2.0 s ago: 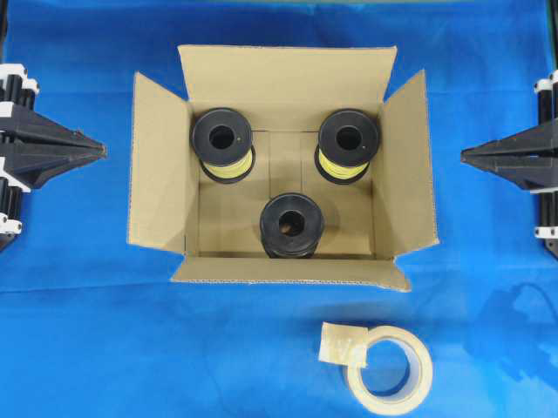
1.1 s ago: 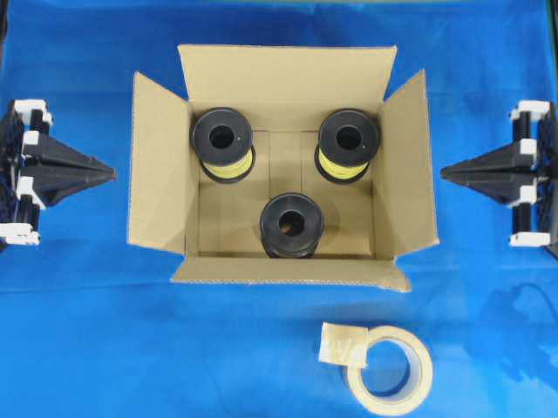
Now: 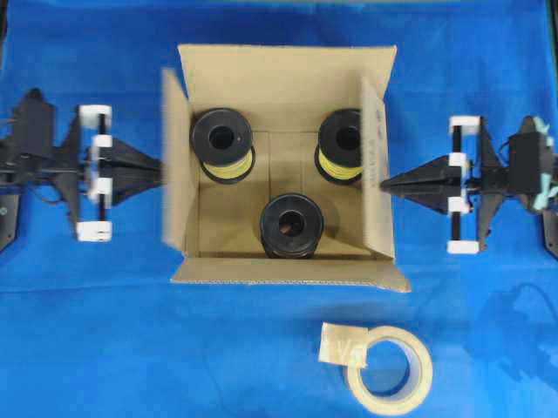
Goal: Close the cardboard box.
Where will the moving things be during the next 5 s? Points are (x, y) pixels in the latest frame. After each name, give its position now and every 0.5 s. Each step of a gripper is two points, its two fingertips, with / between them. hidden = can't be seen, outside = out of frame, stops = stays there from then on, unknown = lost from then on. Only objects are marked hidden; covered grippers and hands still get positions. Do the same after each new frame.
cardboard box: (284, 167) (288, 167) (288, 167) (288, 162) (288, 156) (288, 154) (288, 154) (288, 154) (288, 153) (288, 149) (288, 146)
robot's left gripper: (177, 173)/(177, 177) (225, 163)/(226, 167) (246, 175)/(246, 178) (292, 142)/(292, 145) (328, 104)/(329, 107) (332, 102)/(333, 105) (328, 104)/(329, 108) stops
robot's right gripper: (384, 191)/(384, 184) (367, 189)/(367, 182) (349, 194)/(350, 187) (348, 193)/(349, 187) (348, 193)/(349, 186) (345, 192)/(345, 186) (350, 200)/(350, 193) (422, 309)/(418, 300) (395, 333)/(391, 325) (370, 242)/(368, 234) (358, 217)/(358, 210)

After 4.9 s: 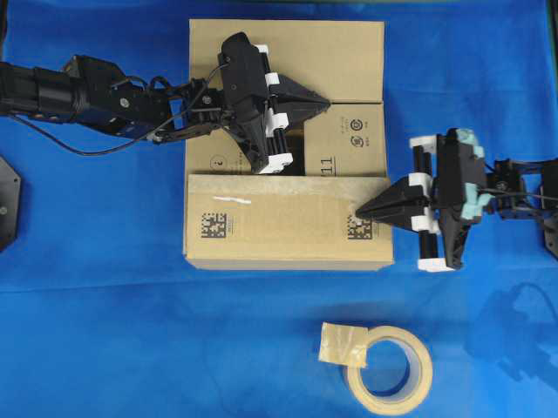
cardboard box: (288, 146) (288, 146) (288, 146) (288, 146) (288, 147) (288, 164) (288, 179) (288, 185) stops
robot's left gripper: (325, 106)/(326, 109) (324, 106)/(325, 110) (308, 70)/(309, 74) outside (281, 9)/(282, 12) (275, 35)/(276, 38) (234, 79)/(236, 82) (225, 121)/(226, 124) (224, 142)/(225, 145) stops
robot's right gripper: (360, 217)/(360, 210) (356, 216)/(356, 210) (355, 215)/(355, 209) (354, 215)/(354, 209) (353, 214)/(353, 208) (352, 214)/(352, 207) (353, 213)/(353, 207) (356, 211)/(356, 204) (356, 211)/(357, 204) (350, 183)/(351, 177) (349, 182)/(350, 176)

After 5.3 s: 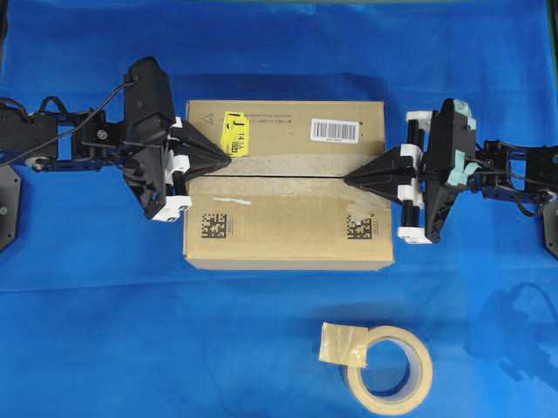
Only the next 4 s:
robot's left gripper: (226, 161)/(227, 165) (222, 169)/(222, 172) (225, 169)/(225, 172) (231, 176)/(231, 179) (232, 182)/(232, 185) stops

